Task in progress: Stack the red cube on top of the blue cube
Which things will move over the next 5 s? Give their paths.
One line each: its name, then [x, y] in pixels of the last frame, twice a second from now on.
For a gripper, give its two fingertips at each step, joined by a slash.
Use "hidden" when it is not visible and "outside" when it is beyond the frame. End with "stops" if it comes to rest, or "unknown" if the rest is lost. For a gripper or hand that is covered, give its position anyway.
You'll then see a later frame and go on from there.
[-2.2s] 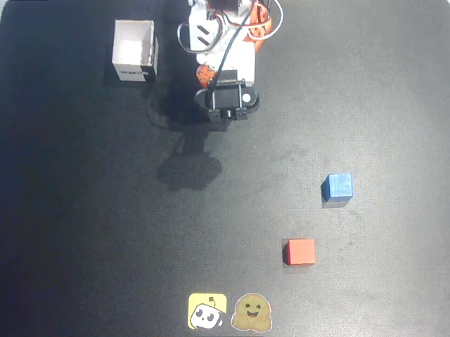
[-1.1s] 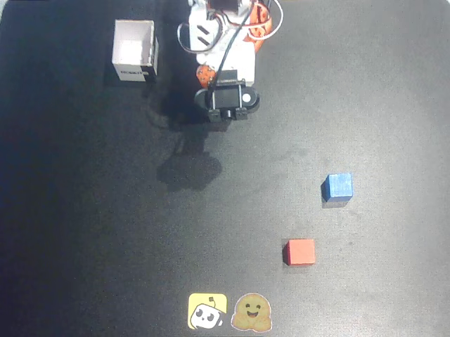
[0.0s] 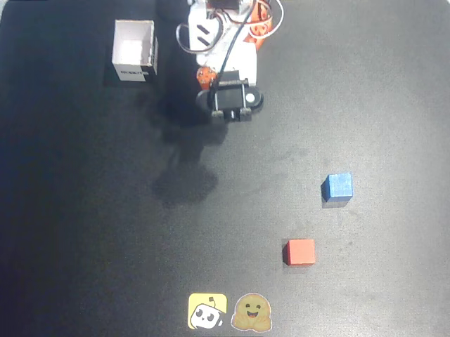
gripper: [231, 117]/[231, 117] [226, 183]/[226, 183] [233, 252]/[233, 252] [302, 261]/[301, 261] [325, 267]/[324, 267] [315, 255]/[315, 255] [309, 246]/[294, 251] [317, 250]/[292, 258] [315, 249]/[291, 256] [314, 249]/[297, 253] [314, 248]/[300, 252]

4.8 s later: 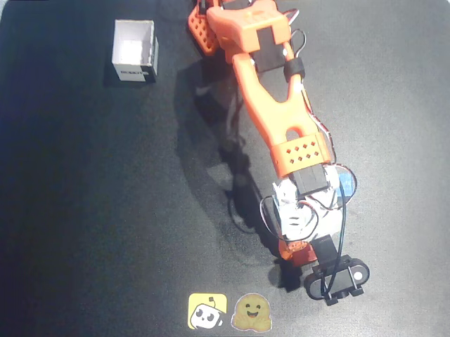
red cube: [301, 251] [305, 246] [323, 204] [344, 180] [347, 179] [341, 171] [340, 168] [342, 168] [341, 171] [345, 178] [337, 182]
gripper: [314, 249]/[300, 253] [317, 242]/[302, 246] [332, 201]/[317, 206] [356, 177]/[342, 183] [358, 173]/[345, 181] [353, 168]/[338, 172] [356, 170]/[341, 173] [355, 167]/[340, 170] [355, 170]/[341, 173] [362, 178]/[347, 182] [353, 182]/[338, 186]

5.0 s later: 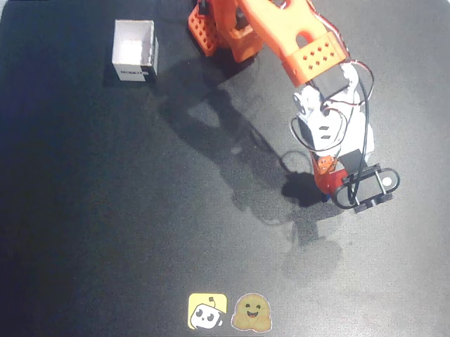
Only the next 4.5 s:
gripper: [353, 182]/[338, 186] [350, 182]/[335, 186] [357, 178]/[342, 182] [358, 178]/[341, 183] [365, 179]/[334, 188] [380, 185]/[350, 200] [276, 179]/[276, 179] [237, 148]/[237, 148] [230, 122]/[230, 122] [229, 112]/[229, 112]

